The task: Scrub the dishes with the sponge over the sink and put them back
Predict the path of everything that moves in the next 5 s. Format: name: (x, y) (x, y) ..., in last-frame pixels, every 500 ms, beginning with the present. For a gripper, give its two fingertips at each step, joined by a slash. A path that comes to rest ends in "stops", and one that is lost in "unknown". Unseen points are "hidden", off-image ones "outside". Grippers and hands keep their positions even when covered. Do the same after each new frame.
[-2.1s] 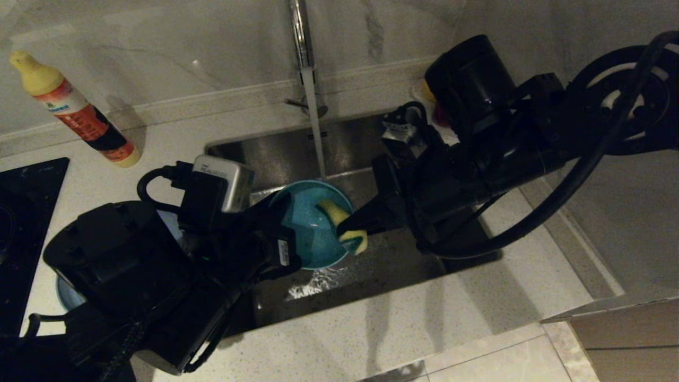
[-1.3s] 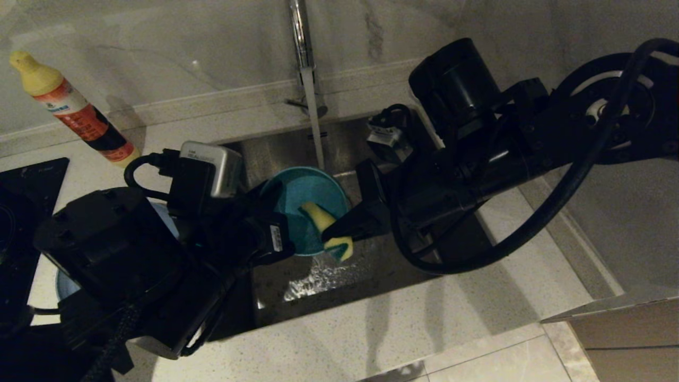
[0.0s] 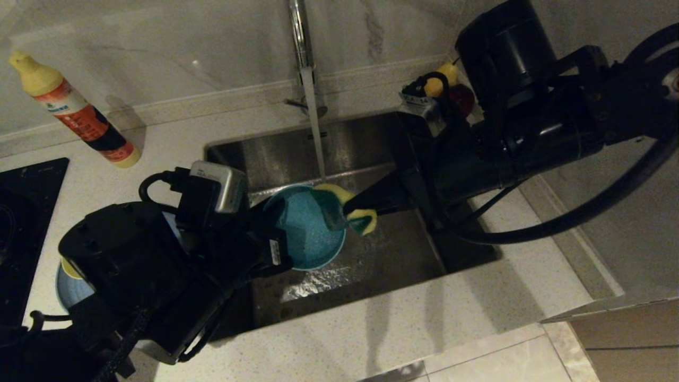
teal bowl: (302, 227) (293, 209) (299, 193) (302, 197) (305, 201) (308, 205) (311, 206) (314, 207) (289, 184) (256, 155) (224, 126)
yellow and green sponge: (345, 210) (403, 192) (469, 197) (473, 203) (477, 208) (481, 213) (486, 220) (490, 226) (498, 229) (506, 232) (515, 234)
robot's left gripper: (275, 201)/(277, 201) (267, 194)/(269, 194) (274, 192)/(275, 192) (277, 195)/(278, 195) (284, 200)/(286, 200) (284, 207)/(285, 206) (289, 211)/(291, 210) (294, 209)/(295, 208) (269, 190)/(271, 189) (208, 139)/(211, 139) (186, 106)/(188, 106)
robot's right gripper: (339, 219)/(340, 220) (390, 203)/(391, 204) (461, 211)/(462, 212) (478, 220)/(478, 221) (472, 225)/(472, 226) (474, 228)/(474, 229) (479, 238)/(480, 239) (483, 242)/(483, 242) (488, 248)/(489, 248) (499, 249)/(500, 250) (508, 249)/(509, 250)

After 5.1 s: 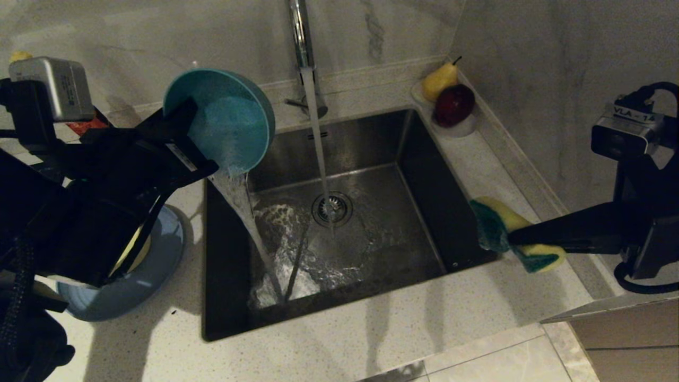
teal bowl: (220, 122) (206, 106) (193, 90) (219, 147) (165, 170) (68, 171) (30, 180) (20, 195) (13, 201) (6, 204) (0, 206)
yellow and green sponge: (516, 235) (519, 234) (523, 234) (535, 237) (548, 244) (563, 253) (559, 262) (546, 272) (541, 276) stops
robot's left gripper: (187, 104)/(190, 104) (176, 78)/(179, 79) (155, 63)/(158, 63) (199, 130)/(201, 130) (167, 173)/(169, 172) (21, 185)/(24, 183) outside outside outside outside outside
robot's right gripper: (509, 249)/(509, 250) (511, 247)/(512, 248) (516, 248)/(516, 249) (527, 246)/(527, 247) (544, 261)/(544, 262) (562, 275)/(562, 275) (557, 275)/(557, 276) (537, 284)/(537, 284) (536, 296)/(537, 297) stops

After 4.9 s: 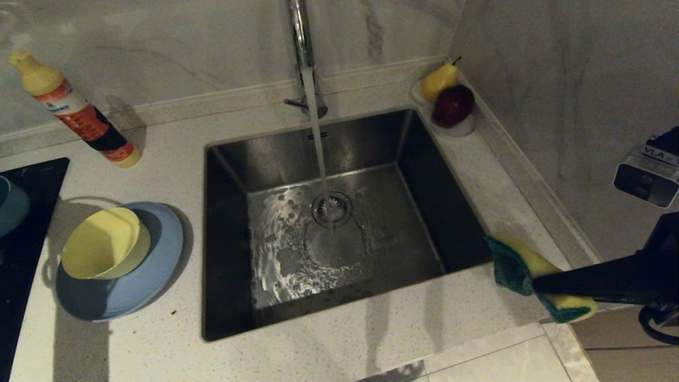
yellow and green sponge: (539, 278) (526, 289) (519, 288) (521, 288) (524, 288) (528, 288) (536, 291) (544, 294) (547, 295) (551, 294) (556, 296)
robot's left gripper: outside outside outside outside outside outside (20, 213)/(21, 213) (16, 257)/(56, 238) (29, 287)/(86, 258) (34, 297)/(96, 264) (42, 295)/(104, 260)
robot's right gripper: (535, 295)/(535, 296) (521, 306)/(521, 306) (515, 305)/(515, 306) (519, 307)/(519, 308) (521, 306)/(522, 306) (525, 311)/(525, 312) (530, 311)/(531, 312) (541, 314)/(541, 314) (544, 313)/(544, 314) (548, 311)/(548, 312) (554, 314)/(554, 315)

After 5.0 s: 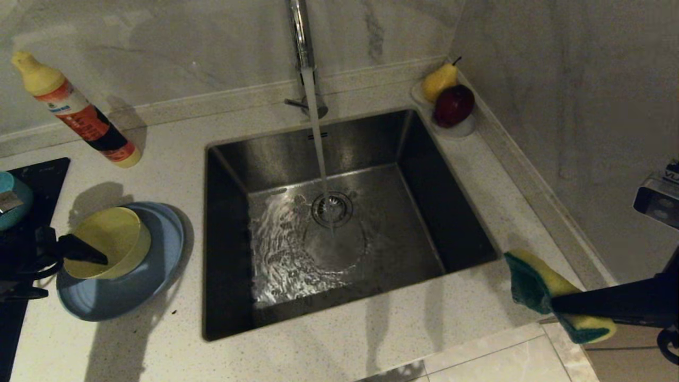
yellow bowl: (106, 243) (106, 243) (107, 242) (107, 242) (107, 242) (107, 242) (115, 236) (123, 230) (112, 206) (106, 152) (171, 143)
robot's left gripper: (42, 295)/(104, 260) (55, 284)/(113, 247) (73, 272)/(127, 236) (77, 264)/(129, 229) (82, 265)/(133, 231) (83, 268)/(134, 234) (94, 259)/(121, 240) (103, 246)/(104, 246) (91, 229)/(92, 228) (63, 165)/(63, 165) (150, 156)/(151, 156)

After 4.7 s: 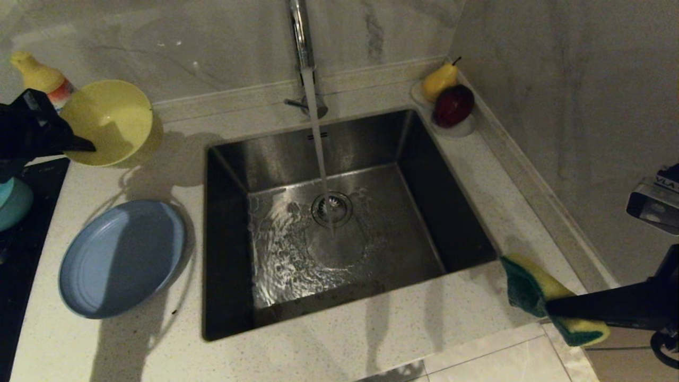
yellow bowl: (109, 124) (226, 159) (284, 184) (312, 194) (318, 196) (311, 197) (274, 168) (245, 136) (223, 111) (222, 119) (234, 150)
yellow and green sponge: (552, 299) (550, 298) (550, 299) (551, 297) (548, 298) (548, 298) (548, 302) (550, 308) (551, 311) (552, 299) (542, 268)
robot's left gripper: (89, 148)/(90, 148) (199, 173)/(199, 173) (260, 199)/(261, 199) (288, 208)/(289, 207) (295, 209)/(295, 208) (285, 209)/(285, 208) (245, 176)/(245, 176) (212, 138)/(212, 138) (189, 103)/(190, 103) (194, 114)/(194, 114) (203, 157)/(204, 156)
robot's right gripper: (548, 318)/(548, 318) (546, 317)/(546, 317) (547, 318)/(547, 319) (549, 315)/(549, 315) (545, 317)/(546, 317) (545, 318)/(545, 318) (545, 322)/(545, 322) (547, 325)/(547, 325) (548, 332)/(548, 333) (547, 328)/(547, 328) (557, 294)/(556, 294)

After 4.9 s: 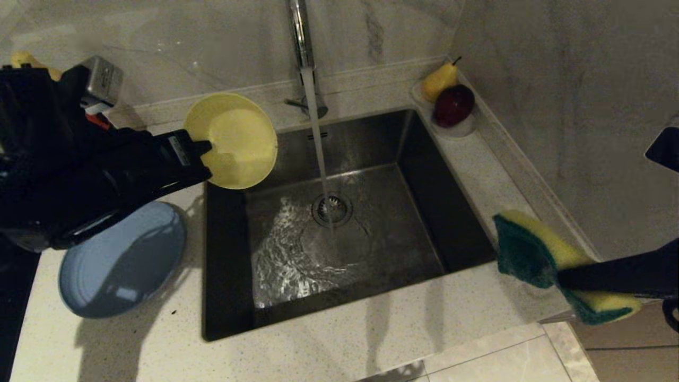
yellow bowl: (230, 141) (246, 176) (262, 210) (297, 199) (310, 200) (310, 206) (313, 214) (318, 224) (319, 232) (316, 229) (309, 219)
yellow and green sponge: (561, 265) (489, 277) (416, 289) (336, 294) (316, 277) (325, 250) (326, 237) (319, 230) (316, 229) (326, 220) (338, 226)
robot's left gripper: (204, 144)/(205, 144) (210, 201)/(211, 201) (234, 205)/(235, 205) (268, 192)/(268, 192) (279, 196)/(280, 196) (280, 198)/(280, 198) (280, 202)/(281, 202) (287, 213)/(288, 213) (286, 221)/(287, 221) (282, 214)/(283, 215) (278, 205)/(278, 205)
robot's right gripper: (559, 293)/(558, 293) (540, 312)/(539, 312) (407, 330)/(407, 329) (314, 329)/(315, 329) (299, 301)/(301, 301) (314, 266)/(315, 267) (311, 245)/(313, 246) (306, 243)/(307, 243) (309, 237)/(310, 237) (318, 230)/(319, 231) (328, 240)/(329, 240)

